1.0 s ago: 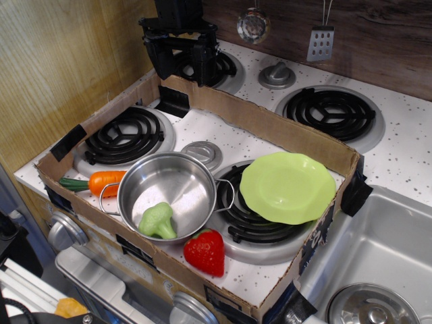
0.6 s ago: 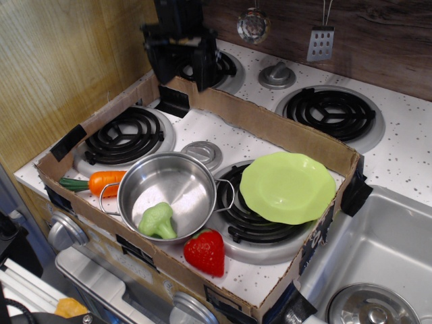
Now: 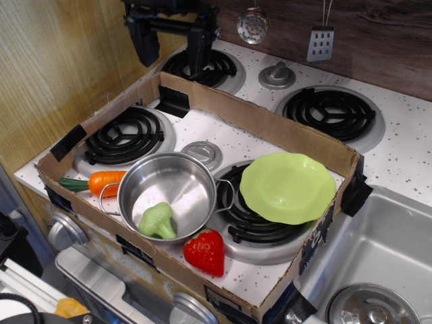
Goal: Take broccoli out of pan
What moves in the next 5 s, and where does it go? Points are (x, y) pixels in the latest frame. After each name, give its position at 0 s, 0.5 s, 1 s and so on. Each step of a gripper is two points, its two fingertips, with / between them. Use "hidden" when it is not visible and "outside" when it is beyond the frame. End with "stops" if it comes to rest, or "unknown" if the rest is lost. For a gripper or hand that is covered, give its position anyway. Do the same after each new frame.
green toy broccoli: (157, 221) (157, 221) (157, 221) (157, 221) (157, 223) (159, 212) (155, 188) (140, 123) (132, 105) (129, 114) (129, 121)
black robot gripper: (148, 65)/(195, 76) (129, 133)/(186, 139) (128, 193)/(187, 199) (130, 209)/(187, 216) (134, 227)/(190, 233) (138, 217)/(179, 222) (134, 194)/(171, 198) (121, 126)/(153, 133) (117, 104)/(142, 115) (115, 110)/(139, 123) (108, 103)/(143, 122)

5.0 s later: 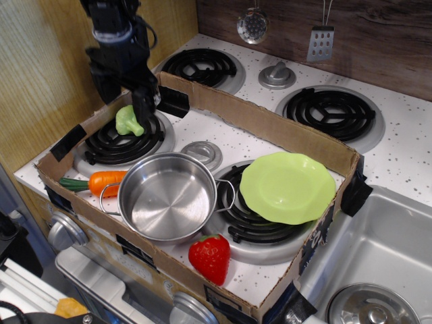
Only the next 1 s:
black robot gripper: (108, 103)/(143, 122) (122, 74)/(161, 93) (136, 45)/(180, 65)

